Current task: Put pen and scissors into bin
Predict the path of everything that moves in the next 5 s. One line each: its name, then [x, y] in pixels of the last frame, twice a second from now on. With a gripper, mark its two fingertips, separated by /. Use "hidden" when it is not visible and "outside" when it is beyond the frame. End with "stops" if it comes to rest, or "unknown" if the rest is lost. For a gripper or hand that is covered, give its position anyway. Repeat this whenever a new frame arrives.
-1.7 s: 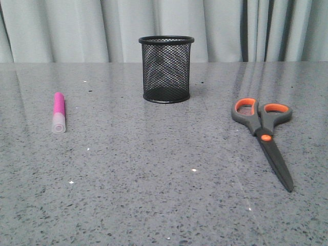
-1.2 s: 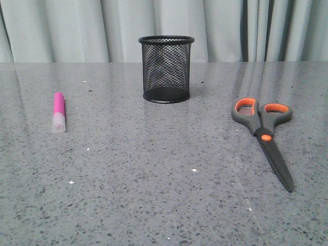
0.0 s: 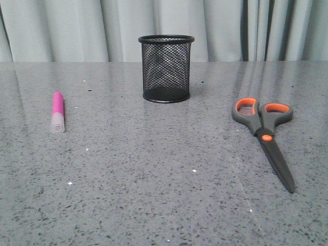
pink pen: [59, 113] [59, 113] [59, 113] [59, 113] [59, 113] [59, 113] [59, 113] [56, 111] [96, 73] [135, 35] [168, 6]
left gripper: outside outside outside outside outside [44, 102]/[79, 97] [38, 115]/[70, 112] [51, 110]/[65, 111] outside outside outside

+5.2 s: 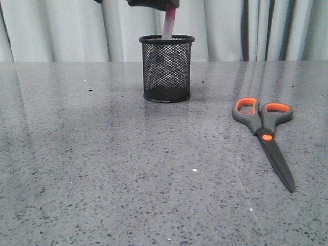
pink pen: [170, 11] [168, 11] [166, 22] [167, 46] [167, 56] stops
left gripper: [173, 7]/[177, 4] [171, 7]/[175, 3] [169, 20]/[172, 16] [159, 14]/[173, 8] outside outside outside outside outside outside outside
right gripper: outside outside outside outside outside outside [268, 65]/[306, 66] [258, 91]/[300, 90] [249, 120]/[295, 117] [243, 126]/[287, 128] [244, 132]/[278, 134]

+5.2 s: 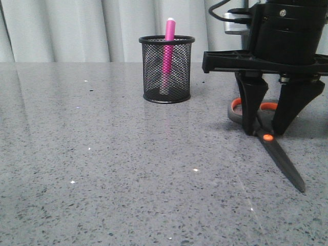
grey and orange scissors: [266, 134] [268, 133] [261, 76] [255, 31] hidden [154, 5] [157, 6] [158, 7] [157, 12] [158, 19] [158, 23]
right gripper: [249, 134]/[278, 134] [250, 134]/[276, 133] [244, 76]/[269, 76] [239, 30]/[264, 30] outside outside outside outside outside [145, 4]/[161, 8] [144, 4]/[160, 8]

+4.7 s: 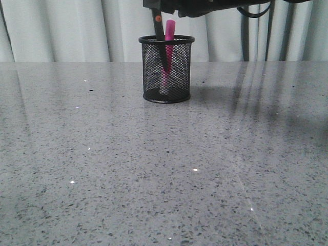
grey and orange scissors: [158, 20] [157, 25] [156, 31] [156, 41] stops

